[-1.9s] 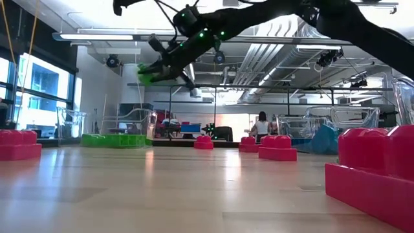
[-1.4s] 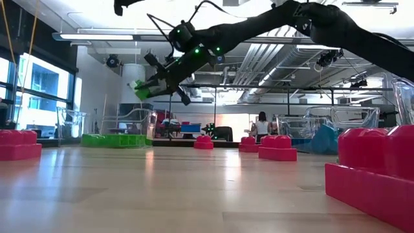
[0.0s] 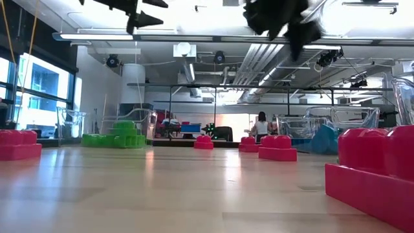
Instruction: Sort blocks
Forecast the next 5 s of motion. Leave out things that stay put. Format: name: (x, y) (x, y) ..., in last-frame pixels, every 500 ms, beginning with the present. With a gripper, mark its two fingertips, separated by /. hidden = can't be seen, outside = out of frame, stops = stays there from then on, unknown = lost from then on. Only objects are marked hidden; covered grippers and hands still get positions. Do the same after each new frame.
long green block: hidden hidden hidden hidden hidden (358, 158) (284, 153) (198, 138) (158, 109) (123, 59) (139, 43)
robot's left gripper: (164, 22)/(168, 7) (180, 20)/outside outside outside outside outside outside outside outside outside outside
robot's right gripper: (284, 48)/(298, 61) (364, 62)/(390, 72) (375, 61)/(376, 71) outside outside (390, 153)/(390, 153) (278, 146)/(278, 146) (203, 132)/(203, 132) (167, 106)/(167, 106) (138, 41)/(138, 41) (146, 37)/(146, 37)

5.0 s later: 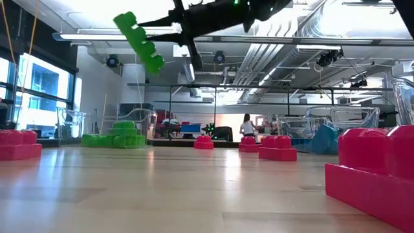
long green block: (139, 43) (131, 79) (123, 116) (121, 124) stops
red block: (17, 146) (17, 146) (17, 146) (17, 146) (17, 146) (17, 146) (17, 146) (17, 146) (17, 146) (22, 146) (34, 146)
robot's left gripper: outside outside outside outside outside (82, 20)/outside (10, 104)/(8, 103) outside outside outside outside
robot's right gripper: (146, 37)/(146, 37) (145, 50)/(145, 50) (126, 72)/(126, 72) (134, 49)/(134, 49) (218, 70)/(218, 70) (287, 93)/(287, 93) (310, 67)/(310, 67) (299, 67)/(299, 67) stops

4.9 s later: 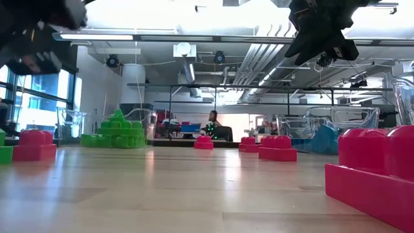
green block: (1, 148) (1, 148) (1, 148) (2, 148) (9, 122) (46, 25) (95, 83) (96, 115) (89, 139) stops
robot's left gripper: outside outside outside outside outside (87, 37)/(91, 28) (96, 92)/(100, 93) (101, 100)/(109, 101) (116, 68)/(122, 56) (54, 80)/(67, 74) (61, 98)/(30, 96)
robot's right gripper: (297, 66)/(297, 66) (297, 66)/(297, 66) (296, 67)/(296, 67) (295, 67)/(295, 67) (296, 67)/(296, 67) (295, 66)/(295, 66) (255, 31)/(255, 31) (255, 22)/(255, 22) (265, 30)/(265, 30) (267, 32)/(267, 32) (269, 35)/(269, 35)

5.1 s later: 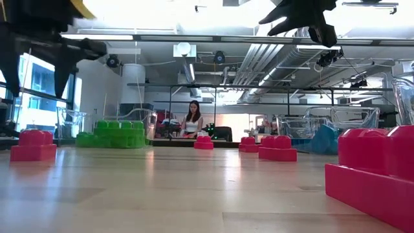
robot's left gripper: (61, 99)/(25, 97) (61, 134)/(23, 135) (58, 158)/(21, 159) (94, 117)/(78, 116) outside outside outside outside outside outside outside
robot's right gripper: (269, 35)/(269, 35) (268, 37)/(268, 37) (268, 37)/(268, 37) (266, 31)/(266, 31) outside outside outside outside outside outside outside

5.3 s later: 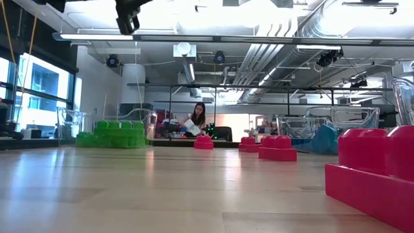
red block: (378, 176) (378, 176) (378, 176) (378, 176) (363, 175) (364, 175) (364, 57) hidden hidden hidden hidden
robot's left gripper: outside outside (161, 3)/outside (160, 1)/outside (160, 1)/outside (160, 1)/outside outside outside outside outside outside
robot's right gripper: outside outside outside (401, 107)/outside (355, 154)/(410, 154) (352, 201)/(395, 201) (370, 84)/(371, 84) outside outside outside/(359, 22) (270, 120)/(289, 118)

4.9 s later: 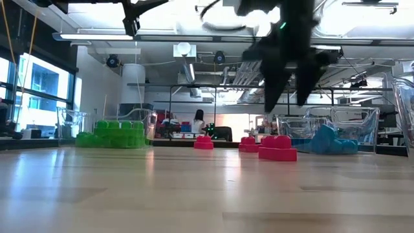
red block: (278, 149) (278, 149) (275, 149) (299, 71) hidden hidden hidden hidden hidden hidden hidden
red block: (249, 145) (249, 145) (249, 145) (249, 145) (249, 145) (249, 145) (249, 145) (249, 145) (246, 137) (238, 116) (283, 43)
robot's left gripper: outside outside outside outside outside outside outside (167, 1)/outside (167, 1)/outside outside outside
robot's right gripper: (281, 109)/(301, 107) (267, 148)/(286, 145) (271, 161)/(283, 159) (294, 101)/(294, 101) outside outside (257, 35)/(280, 52) (238, 127)/(255, 128) (233, 147)/(250, 148) (240, 146)/(242, 146) (261, 41)/(261, 41)

